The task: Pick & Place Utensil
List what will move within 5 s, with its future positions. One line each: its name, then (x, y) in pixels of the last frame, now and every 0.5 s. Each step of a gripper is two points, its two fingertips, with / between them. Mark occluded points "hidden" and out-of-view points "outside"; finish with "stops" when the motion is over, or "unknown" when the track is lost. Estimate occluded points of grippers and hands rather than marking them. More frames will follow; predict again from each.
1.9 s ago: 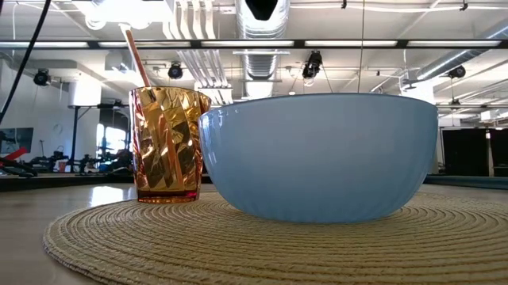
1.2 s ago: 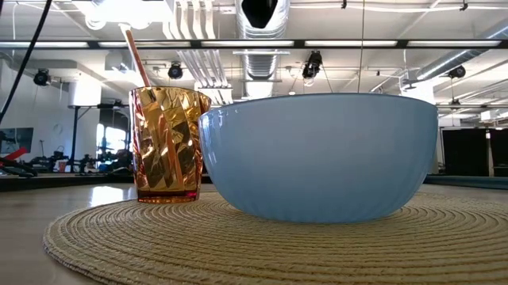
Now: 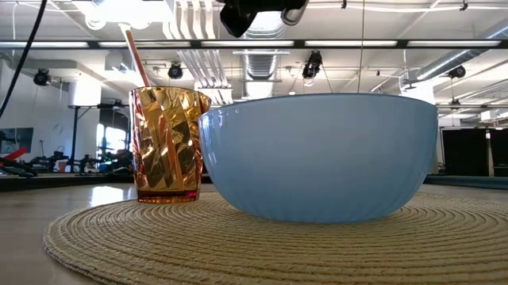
metal fork: (303, 2) (297, 4) (268, 5) (242, 2) (226, 0) (240, 0) (252, 0) (258, 2) (261, 2) (266, 3) (274, 2)
robot's left gripper: (300, 2)/(300, 2) (294, 14)/(294, 14) (258, 19)/(258, 19) (235, 11)/(235, 11) outside (230, 17)/(230, 17) (236, 12)/(236, 12) (236, 15)/(236, 15) (236, 16)/(236, 16) (237, 19)/(237, 19) (245, 18)/(245, 18)

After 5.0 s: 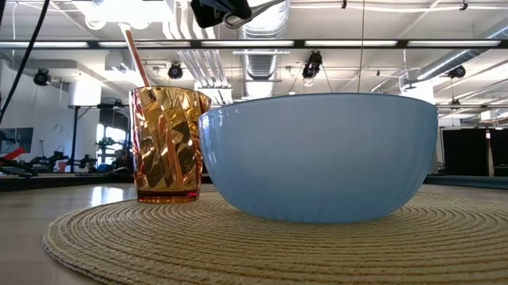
metal fork: (274, 2) (276, 0) (286, 2) (325, 8) hidden hidden hidden hidden hidden hidden hidden
robot's left gripper: (245, 18)/(245, 18) (249, 15)/(249, 14) (251, 19)/(251, 10) (249, 17)/(249, 2) (240, 16)/(238, 3) (260, 16)/(259, 4) outside outside outside outside outside

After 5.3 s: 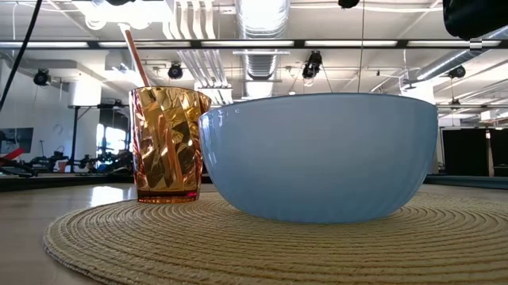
metal fork: hidden hidden hidden hidden (294, 0) (293, 1) (291, 2) (289, 3) (288, 7) (288, 10) (298, 13)

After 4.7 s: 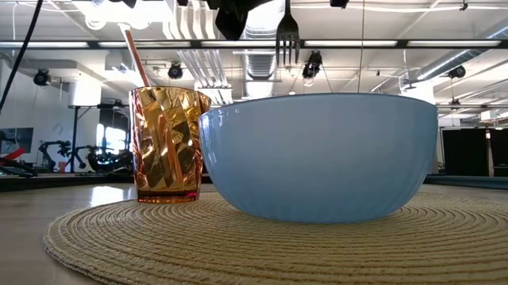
metal fork: (287, 12) (305, 14) (323, 16) (341, 17) (337, 13) (314, 33) (291, 59) (276, 88) (270, 109) (268, 122) (270, 133)
robot's left gripper: outside (291, 1)/outside (283, 3)/outside outside outside outside outside outside outside stops
robot's right gripper: outside outside outside outside outside outside (251, 3)/(251, 3) (237, 47)/(237, 47) (233, 76)/(233, 76) (231, 91)/(231, 91) (233, 103)/(234, 104)

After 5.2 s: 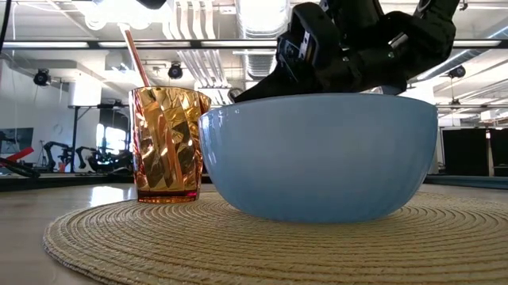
robot's right gripper: (235, 109)/(235, 110) (240, 120)/(240, 122) (240, 116)/(241, 125) (249, 117)/(251, 130) (303, 93)/(303, 105) (360, 97)/(364, 104) (377, 112)/(385, 116) (382, 132)/(392, 136) (396, 165)/(407, 166) (401, 181)/(413, 180) (391, 182)/(403, 183)

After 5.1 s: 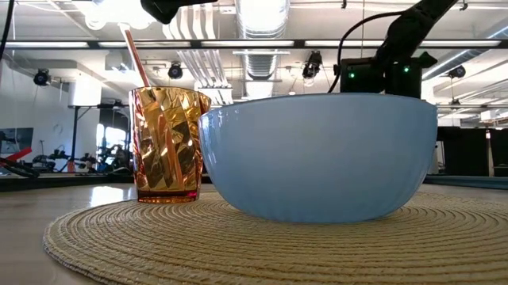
metal spoon: hidden hidden (391, 183) hidden hidden (355, 60) (317, 40) (291, 65) (295, 79) (293, 92) (285, 103)
robot's right gripper: (391, 184)/(403, 184) (397, 193)/(407, 192) (401, 190)/(401, 190) (394, 178)/(395, 178) (382, 131)/(382, 131) (342, 66)/(343, 66) (308, 40)/(308, 41) (282, 67)/(282, 67) (292, 84)/(292, 85) (294, 108)/(294, 108) (291, 129)/(291, 130)

